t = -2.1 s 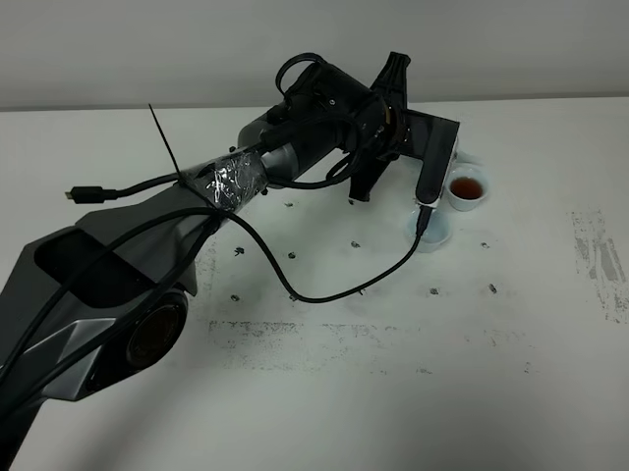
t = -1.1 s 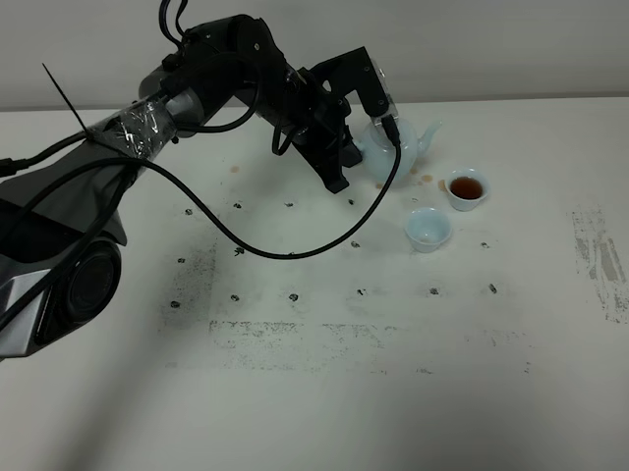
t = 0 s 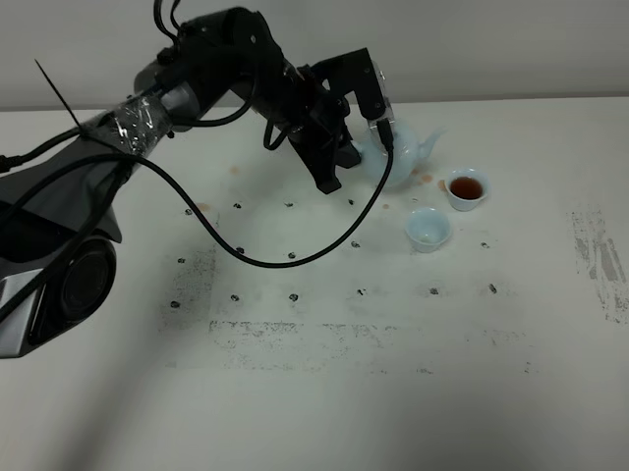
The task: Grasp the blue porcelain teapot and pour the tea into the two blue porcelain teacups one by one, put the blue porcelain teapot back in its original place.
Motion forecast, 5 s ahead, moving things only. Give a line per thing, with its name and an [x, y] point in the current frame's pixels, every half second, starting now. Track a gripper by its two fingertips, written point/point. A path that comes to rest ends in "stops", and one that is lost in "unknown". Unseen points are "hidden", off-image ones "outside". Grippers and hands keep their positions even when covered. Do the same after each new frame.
pale blue porcelain teapot: [392, 154] [385, 166] [378, 178] [376, 186] [381, 176] [383, 178] [386, 178] [388, 178] stops
black robot gripper: [359, 161]/[353, 152] [353, 164]/[350, 155] [347, 167]/[347, 157] [346, 172]/[347, 162] [351, 162]/[351, 152] [354, 161]/[355, 152] [359, 160]/[359, 150] [361, 158]/[362, 149] [364, 157]/[365, 147] stops

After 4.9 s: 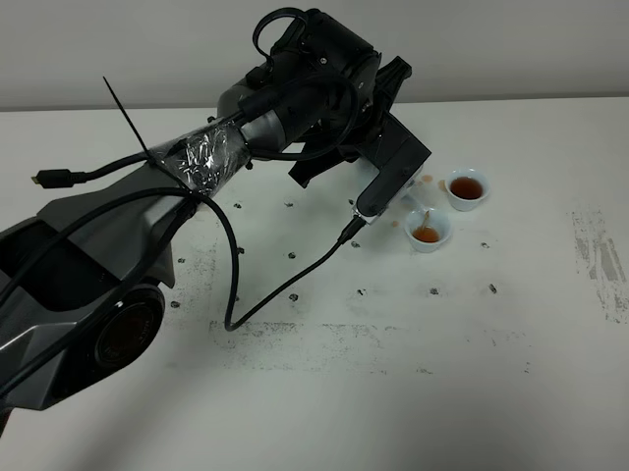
pale blue porcelain teapot: [390, 176] [393, 176] [394, 175] [395, 176] [395, 176] [397, 176] [398, 178] [395, 178] [393, 179] [378, 192] [363, 182]
black robot gripper: [365, 154]/[366, 144] [369, 153]/[370, 143] [371, 152]/[372, 142] [373, 152]/[374, 142] [374, 152]/[375, 142] [375, 153]/[376, 143] [374, 157]/[375, 147] [365, 167]/[364, 157] [359, 184]/[354, 174] [346, 198]/[341, 188] [331, 188]/[326, 178]

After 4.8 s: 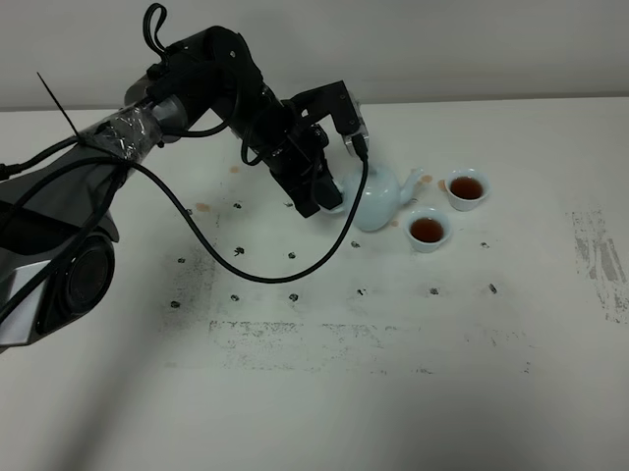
pale blue porcelain teapot: [371, 198] [350, 158] [290, 109] [271, 169] [205, 196] [202, 181] [198, 184] [193, 188] [189, 191] stops
black robot gripper: [340, 204]/[335, 194] [318, 164]/[312, 155] [259, 124]/[254, 115] [239, 182]/[234, 172] [176, 212]/[170, 202] [170, 194]/[164, 186] [167, 199]/[161, 190] [165, 204]/[159, 195] [162, 209]/[156, 200] [164, 214]/[151, 192] [167, 222]/[140, 179]

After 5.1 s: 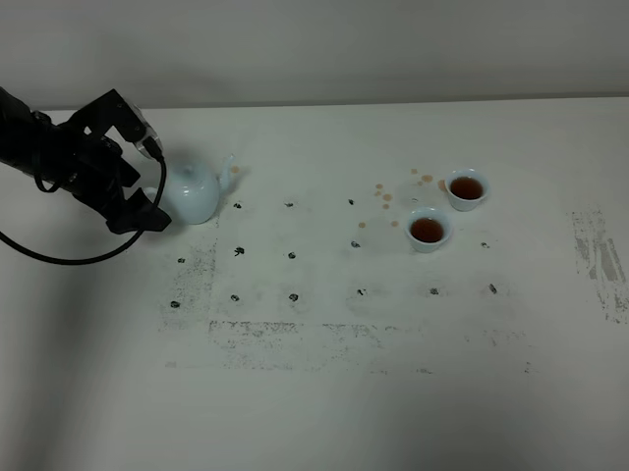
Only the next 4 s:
black robot gripper: [168, 224]/[138, 176] [115, 146]/[84, 108] outside outside outside outside outside outside outside

